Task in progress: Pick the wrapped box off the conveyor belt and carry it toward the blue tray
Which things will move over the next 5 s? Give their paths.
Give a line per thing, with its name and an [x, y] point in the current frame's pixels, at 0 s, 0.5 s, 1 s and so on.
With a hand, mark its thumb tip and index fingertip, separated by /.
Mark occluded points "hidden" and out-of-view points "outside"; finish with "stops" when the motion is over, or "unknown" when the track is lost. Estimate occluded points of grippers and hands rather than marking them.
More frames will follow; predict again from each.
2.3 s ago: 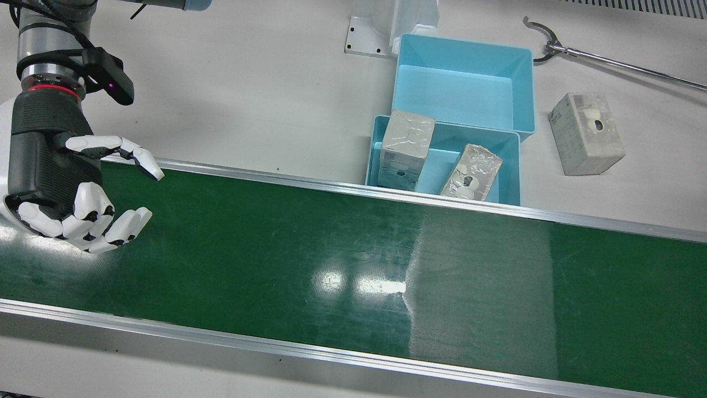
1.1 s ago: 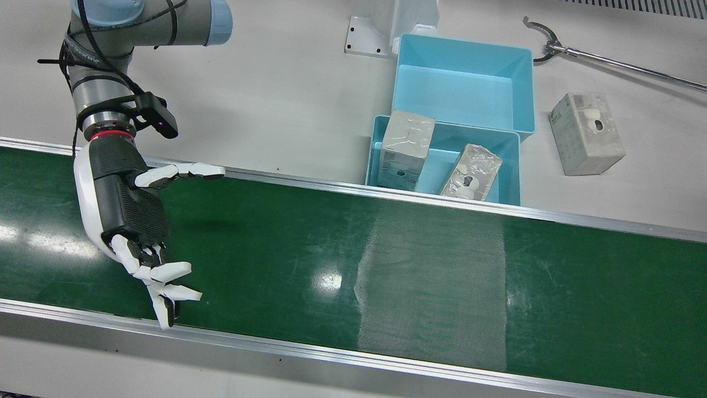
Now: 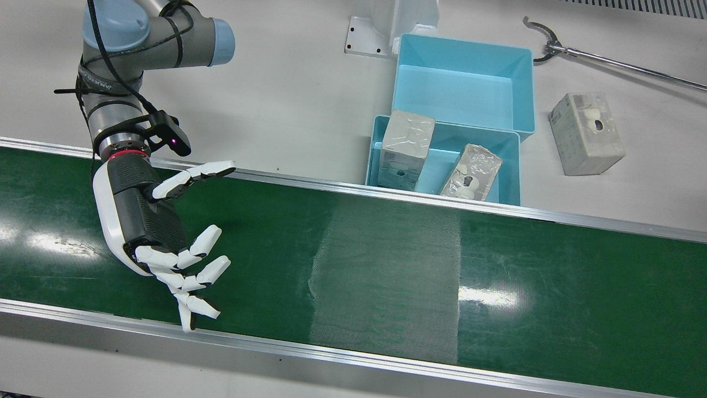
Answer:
plastic-wrapped white box: [587, 134] [587, 134] [587, 134] hidden hidden hidden [704, 313] [700, 312] [695, 310] [684, 306] [673, 301]
metal pole with forked hook: [613, 63] [621, 88] [628, 112] hidden hidden hidden [613, 67] stops
white and black five-fingered robot hand: [233, 167]/[218, 229] [229, 175]/[205, 252] [225, 183]/[193, 275] [223, 183]/[188, 274] [220, 181]/[186, 265] [216, 179]/[180, 258] [210, 176]/[168, 257] [214, 168]/[173, 255] [218, 161]/[178, 252] [233, 165]/[197, 250] [247, 169]/[215, 249]

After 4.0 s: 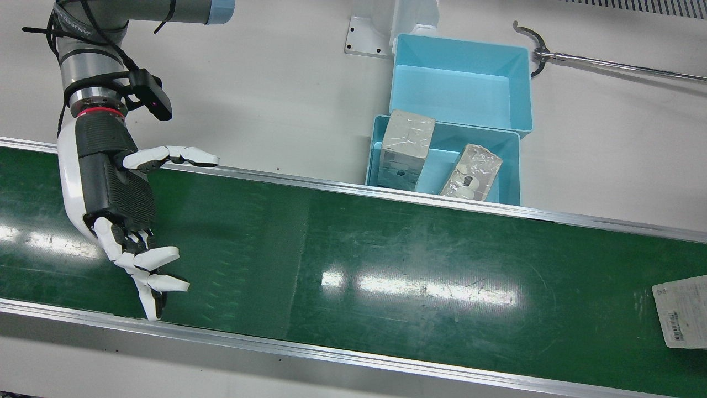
plastic-wrapped white box: [696, 311] [685, 306] [673, 301] [662, 296] [645, 293] [627, 291] [607, 287] [583, 284] [560, 280] [536, 277] [511, 274]
white and black five-fingered robot hand: [217, 160]/[177, 252] [231, 164]/[195, 251] [246, 168]/[214, 249] [261, 172]/[232, 248] [261, 175]/[232, 251] [261, 177]/[231, 255] [261, 182]/[232, 259] [263, 191]/[236, 261] [266, 200]/[240, 264] stops

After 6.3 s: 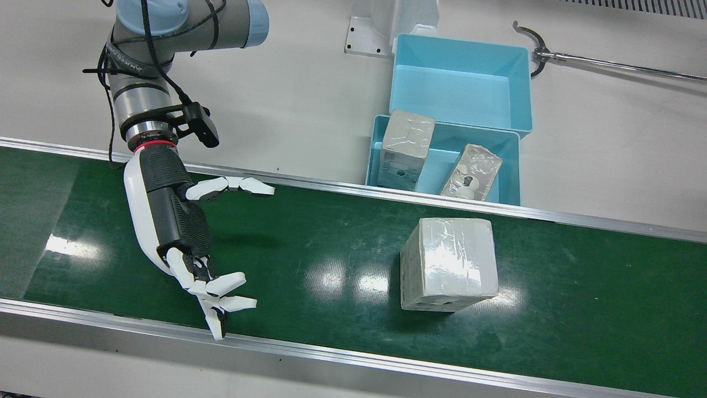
plastic-wrapped white box: [447, 265] [424, 261] [400, 257] [374, 254] [348, 251] [323, 247] [299, 245] [275, 242] [266, 236] [270, 226] [354, 177]
white and black five-fingered robot hand: [273, 191]/[243, 277] [275, 194]/[247, 278] [278, 197]/[252, 278] [279, 198]/[254, 278] [280, 199]/[256, 277] [281, 199]/[255, 276] [280, 199]/[255, 277] [279, 198]/[255, 277] [268, 191]/[252, 264] [259, 179]/[254, 243] [333, 128]/[337, 190]

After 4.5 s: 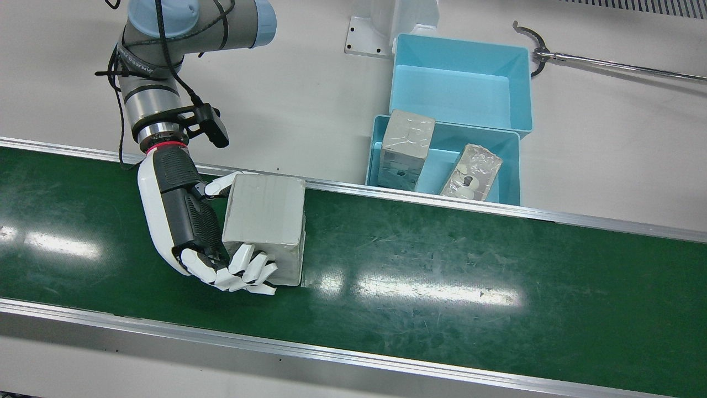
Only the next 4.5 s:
plastic-wrapped white box: [264, 229] [348, 180] [424, 139] [458, 141] [489, 141] [491, 135] [492, 128] [494, 120] [505, 126] [517, 133]
white and black five-fingered robot hand: [254, 182]/[249, 247] [328, 131]/[332, 193] [395, 90]/[408, 150] [434, 97]/[450, 154] [467, 103]/[487, 157] [470, 98]/[491, 150] [477, 91]/[503, 146] [487, 83]/[524, 146] [489, 75]/[521, 131] [489, 69]/[516, 116]

